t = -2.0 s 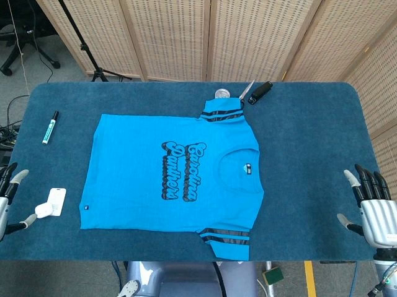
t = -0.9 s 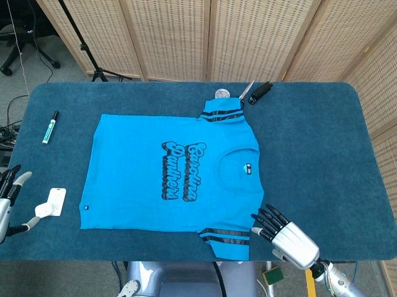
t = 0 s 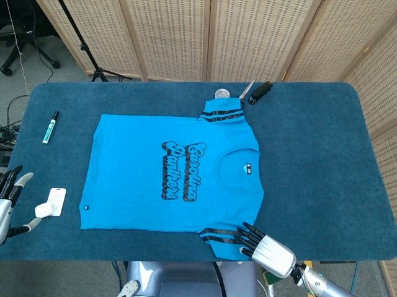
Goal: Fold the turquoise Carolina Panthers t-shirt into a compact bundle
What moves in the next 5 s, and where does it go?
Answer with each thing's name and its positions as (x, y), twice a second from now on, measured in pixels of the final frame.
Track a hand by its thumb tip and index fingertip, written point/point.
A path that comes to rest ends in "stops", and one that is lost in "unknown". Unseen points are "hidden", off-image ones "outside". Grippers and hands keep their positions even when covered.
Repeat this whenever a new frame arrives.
left robot hand: (39, 218)/(32, 174) (39, 218)/(32, 174) (39, 218)/(32, 174) (38, 218)/(32, 173) (38, 217)/(31, 173) (39, 218)/(32, 174) (43, 221)/(38, 177) (53, 228)/(52, 185) (63, 234)/(69, 203) (73, 235)/(80, 209) (81, 232)/(88, 208)
right robot hand: (251, 256)/(241, 249) (247, 255)/(238, 249) (243, 248)/(233, 241) (238, 244)/(228, 237) (234, 240)/(223, 233) (233, 240)/(224, 234) (231, 241)/(225, 237) (232, 242)/(226, 239) (234, 241)/(228, 237) (235, 239)/(229, 236) (236, 238)/(230, 234)

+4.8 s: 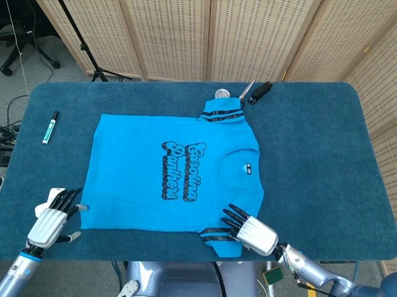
turquoise t-shirt: (179, 174) (179, 174) (179, 174) (179, 174) (179, 174) (179, 174) (180, 176) (182, 186) (183, 195) (184, 201) (185, 204)
left robot hand: (79, 233)/(87, 208) (83, 231)/(89, 208) (85, 228)/(91, 208) (86, 224)/(92, 210) (85, 223)/(88, 217) (86, 222)/(89, 217) (85, 226)/(89, 223) (84, 240)/(88, 236) (84, 251)/(88, 247) (84, 259)/(89, 255) (84, 262)/(89, 258)
right robot hand: (236, 238)/(230, 235) (236, 238)/(230, 234) (236, 238)/(230, 234) (236, 238)/(230, 234) (236, 238)/(230, 234) (236, 238)/(230, 235) (235, 251)/(230, 247) (238, 265)/(233, 262) (242, 276)/(237, 273) (247, 284)/(242, 280) (250, 286)/(245, 282)

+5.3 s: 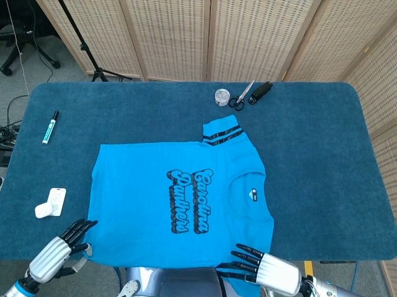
turquoise t-shirt: (185, 205) (184, 192) (185, 176) (185, 169) (184, 167) (184, 165) stops
left robot hand: (86, 259)/(90, 255) (86, 228)/(90, 224) (92, 180)/(95, 176) (96, 155)/(99, 150) (99, 147)/(101, 142) (101, 145)/(102, 134) (103, 149)/(97, 118) (97, 150)/(90, 118) (95, 151)/(87, 118) (90, 158)/(83, 124) (84, 174)/(80, 140)
right robot hand: (251, 283)/(246, 279) (261, 239)/(256, 234) (250, 185)/(247, 179) (240, 154)/(237, 149) (238, 140)/(236, 135) (241, 134)/(240, 129) (241, 133)/(240, 127) (240, 127)/(241, 118) (245, 124)/(252, 93) (246, 130)/(250, 93) (263, 153)/(265, 113)

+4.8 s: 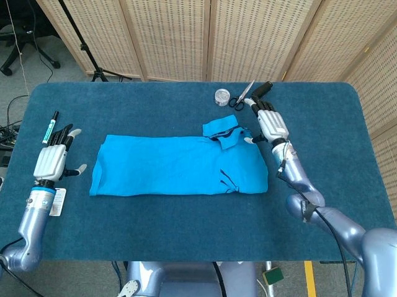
turquoise t-shirt: (183, 162) (183, 162) (183, 162) (183, 162) (183, 162) (183, 162) (183, 162) (183, 162) (172, 164) (150, 168) (116, 172)
left robot hand: (86, 165)/(81, 131) (81, 188)/(79, 153) (83, 198)/(84, 165) (88, 200)/(90, 171) (94, 197)/(96, 171) (97, 194)/(101, 174) (98, 191)/(100, 181) (98, 189)/(99, 182) (80, 188)/(82, 181) (50, 186)/(52, 179) (16, 186)/(16, 178)
right robot hand: (245, 139)/(246, 100) (290, 174)/(294, 132) (313, 195)/(323, 151) (319, 202)/(332, 156) (319, 203)/(332, 157) (318, 203)/(330, 158) (318, 204)/(330, 158) (318, 204)/(330, 158) (317, 205)/(329, 158) (316, 205)/(328, 160) (315, 206)/(326, 160)

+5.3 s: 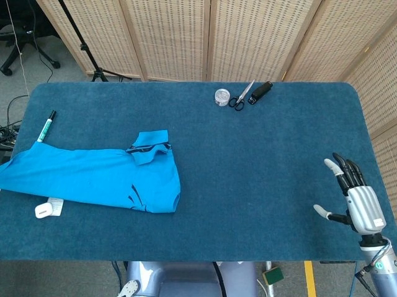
turquoise t-shirt: (96, 174) (94, 175) (108, 175) (127, 175) (133, 176) stops
left robot hand: (0, 189)/(0, 181) (1, 187)/(0, 178) (28, 170)/(30, 161) (90, 173)/(94, 163) (135, 187)/(141, 179) (151, 209)/(159, 202) (156, 208)/(165, 180) (137, 181)/(144, 148) (131, 168)/(136, 141) (132, 164)/(137, 144) (136, 165)/(142, 149)
right robot hand: (315, 206)/(325, 160) (314, 206)/(325, 160) (315, 206)/(326, 160) (318, 205)/(331, 159) (319, 205)/(332, 159) (319, 205)/(331, 159) (317, 206)/(329, 160) (317, 205)/(329, 159) (319, 202)/(331, 157) (322, 199)/(334, 154) (323, 198)/(337, 152)

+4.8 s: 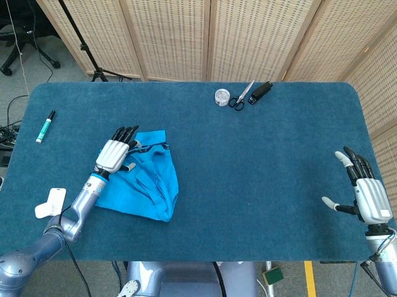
left robot hand: (135, 164)/(140, 147) (139, 166)/(145, 152) (140, 163)/(143, 157) (138, 155)/(140, 150) (135, 145)/(138, 135) (134, 137)/(135, 115) (140, 150)/(144, 122) (138, 176)/(149, 149) (138, 174)/(150, 148) (136, 177)/(150, 153) (135, 179)/(148, 156)

